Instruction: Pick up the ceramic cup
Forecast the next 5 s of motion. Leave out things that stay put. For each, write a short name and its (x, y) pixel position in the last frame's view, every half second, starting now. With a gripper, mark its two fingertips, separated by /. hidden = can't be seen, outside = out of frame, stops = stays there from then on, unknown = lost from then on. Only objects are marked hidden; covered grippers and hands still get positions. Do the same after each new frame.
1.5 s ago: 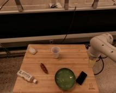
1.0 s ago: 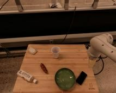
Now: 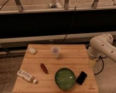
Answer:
robot's right gripper: (90, 66)/(86, 53) (86, 63)/(82, 50) (84, 60)/(80, 48) (82, 58)/(77, 46) (80, 55)/(74, 44) (78, 54)/(71, 43) (75, 53)/(67, 43) (72, 52)/(65, 42) (70, 51)/(62, 42) (69, 52)/(60, 43) (67, 53)/(58, 45)

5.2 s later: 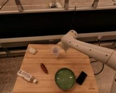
robot's right gripper: (66, 53)/(58, 45) (65, 54)/(56, 47) (63, 56)/(54, 49) (63, 56)/(53, 50) (63, 56)/(53, 51) (63, 57)/(53, 51) (63, 56)/(54, 51) (61, 55)/(55, 52) (58, 54)/(58, 54) (58, 53)/(57, 52) (58, 52)/(57, 52)

